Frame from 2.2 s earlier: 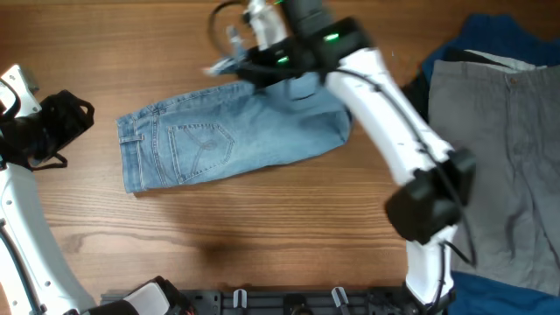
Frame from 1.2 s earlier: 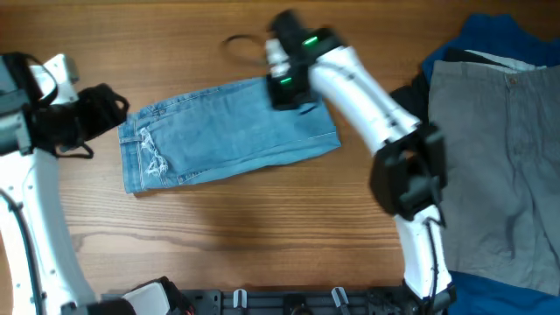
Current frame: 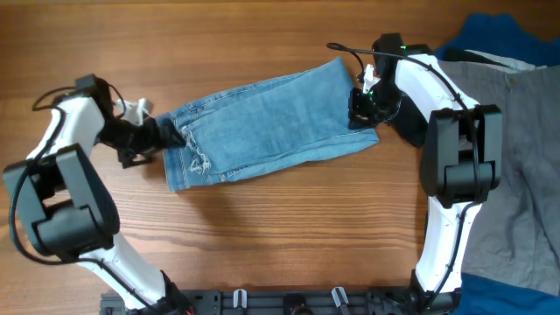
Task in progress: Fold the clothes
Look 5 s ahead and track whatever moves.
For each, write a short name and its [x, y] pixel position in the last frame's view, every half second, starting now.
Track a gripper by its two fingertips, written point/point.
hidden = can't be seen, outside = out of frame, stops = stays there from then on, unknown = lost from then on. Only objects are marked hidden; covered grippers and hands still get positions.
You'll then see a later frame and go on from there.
blue denim jeans: [273, 126] [274, 126] [275, 126] [275, 126] [265, 133] [267, 131] [267, 132] [267, 135] [270, 134] [268, 135] [261, 147]
robot's left gripper: [155, 158]/[185, 144] [192, 150]/[205, 147] [172, 158]/[193, 142] [191, 152]/[212, 144] [194, 161]/[200, 159] [184, 121]/[194, 119] [213, 117]/[225, 116] [186, 102]/[223, 99] [152, 163]/[189, 149] [171, 158]/[196, 148] [171, 171]/[172, 171]
robot's right gripper: [351, 127]/[352, 127] [351, 127]/[352, 127] [352, 128]/[352, 128] [352, 128]/[352, 128] [353, 134]/[353, 134] [322, 114]/[323, 114] [271, 137]/[272, 137] [273, 134]/[273, 134] [324, 121]/[327, 121] [330, 139]/[333, 140] [339, 145]/[339, 145]

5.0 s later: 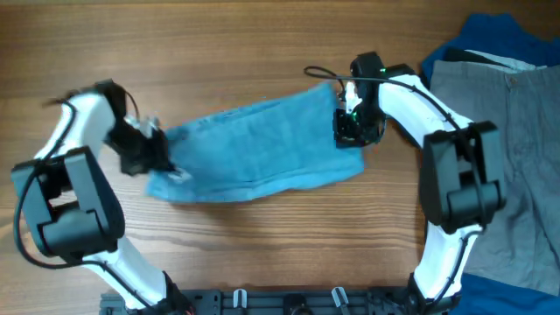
blue denim jeans: [261, 147] [235, 133] [270, 132] [267, 134] [267, 135] [275, 136] [283, 137] [265, 124] [261, 121] [263, 121] [255, 116]
robot's left gripper: [171, 171]/[172, 171] [184, 95]/[185, 95] [266, 123]/[297, 123] [207, 89]/[244, 80] [234, 147]/[236, 147] [219, 150]/[220, 149] [255, 175]/[255, 175] [206, 97]/[206, 97] [200, 152]/[232, 130] [244, 162]/[262, 137] [231, 142]/[232, 141]
robot's right gripper: [339, 145]/[339, 145] [344, 134]/[344, 134] [344, 134]/[345, 134] [324, 129]/[326, 129] [281, 146]/[283, 145] [313, 150]/[313, 150] [334, 113]/[336, 112] [311, 84]/[313, 84] [292, 129]/[293, 129] [293, 130]/[293, 130] [314, 104]/[315, 104]

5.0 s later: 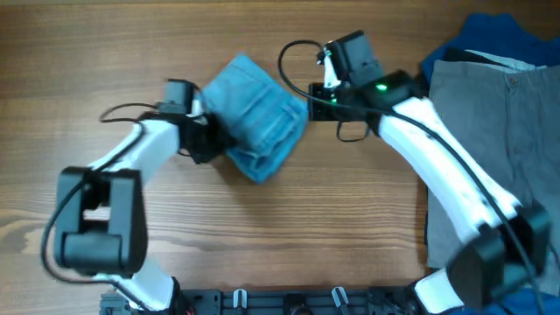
blue denim jeans: [255, 116] [120, 76] stops
robot's left gripper: [231, 142]/[232, 141] [124, 96]/[125, 94] [94, 97]/[121, 69] [61, 124]/[124, 114] [57, 131]/[122, 121] [57, 131]/[122, 121] [57, 131]/[122, 122] [57, 132]/[122, 122] [57, 132]/[122, 122] [81, 96]/[148, 99] [105, 158]/[157, 154]
robot's right gripper: [314, 104]/[315, 104] [324, 106]/[326, 106] [329, 101]/[332, 101] [391, 133]/[447, 117] [395, 154]/[450, 139] [404, 138]/[467, 122] [372, 175]/[418, 159] [363, 176]/[406, 160] stops

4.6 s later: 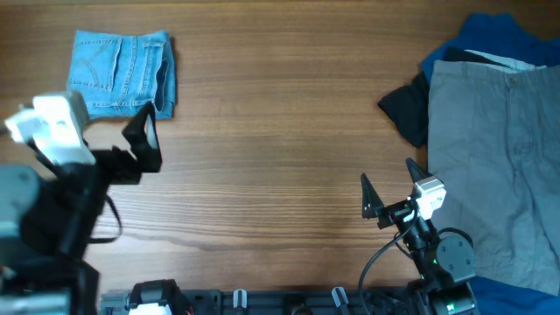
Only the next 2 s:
robot's left gripper: [86, 106]/[150, 104] [108, 165]/[158, 161] [134, 165]/[176, 160] [138, 170]/[179, 163] [138, 170]/[179, 163]

